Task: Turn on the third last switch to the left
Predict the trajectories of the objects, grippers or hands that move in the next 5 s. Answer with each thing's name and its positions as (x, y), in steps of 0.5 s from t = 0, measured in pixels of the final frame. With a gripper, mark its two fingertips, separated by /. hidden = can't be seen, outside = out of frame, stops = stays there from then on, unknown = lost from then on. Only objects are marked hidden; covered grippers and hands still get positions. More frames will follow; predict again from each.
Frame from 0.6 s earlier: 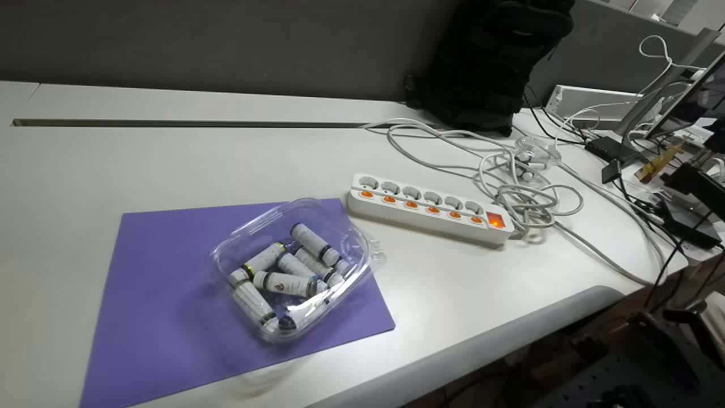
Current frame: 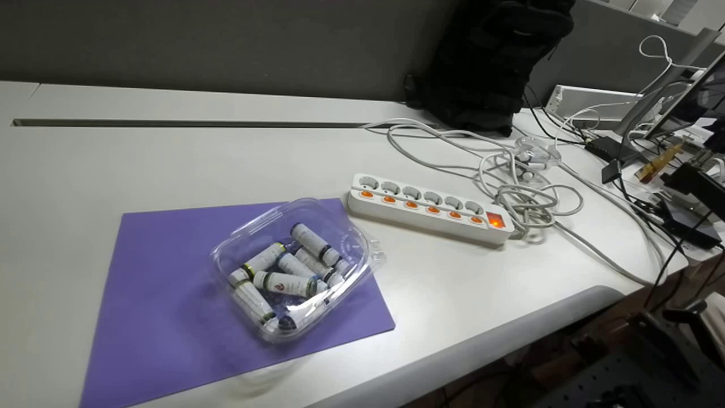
black robot gripper: outside outside (400, 67)/(467, 79) (396, 117)/(452, 127) (386, 157)/(423, 162) (392, 180)/(410, 182) (403, 193)/(408, 195) (410, 201)/(415, 203) (414, 206)/(420, 208) (411, 205)/(417, 207) (408, 204)/(414, 205)

